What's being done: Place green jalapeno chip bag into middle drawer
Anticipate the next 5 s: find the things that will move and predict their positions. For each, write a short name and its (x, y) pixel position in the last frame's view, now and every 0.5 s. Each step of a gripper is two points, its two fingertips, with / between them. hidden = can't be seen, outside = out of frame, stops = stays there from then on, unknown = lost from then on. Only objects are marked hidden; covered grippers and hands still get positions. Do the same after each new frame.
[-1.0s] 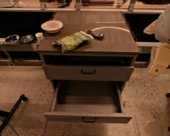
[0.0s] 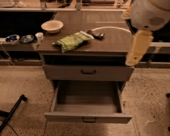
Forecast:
green jalapeno chip bag: (73, 41) (73, 41) (73, 41) (73, 41) (73, 41) (73, 41) (73, 41) (73, 41) (73, 42) (72, 44) (68, 46)
robot gripper with yellow fingers: (129, 65)/(122, 16) (118, 58)/(107, 7) (107, 59)/(93, 10) (98, 64)/(81, 21) (88, 68)/(69, 32) (82, 69)/(63, 37) (78, 66)/(62, 36) (74, 62)/(63, 36) (70, 57)/(65, 41) (67, 53)/(65, 46) (65, 50)/(64, 46)

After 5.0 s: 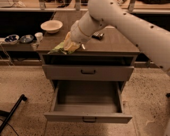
green jalapeno chip bag: (68, 46) (74, 48) (86, 51) (94, 64) (94, 73) (94, 81) (94, 99) (91, 98) (90, 97) (91, 101) (91, 105)
robot gripper with yellow fingers: (65, 50)/(64, 46) (74, 47)/(72, 44) (88, 48)/(86, 45) (95, 59)/(92, 55) (93, 66)/(91, 63) (93, 75)/(90, 72) (92, 93)/(90, 91) (89, 93)/(88, 91) (89, 92)/(88, 90) (88, 93)/(88, 90) (87, 94)/(88, 89)

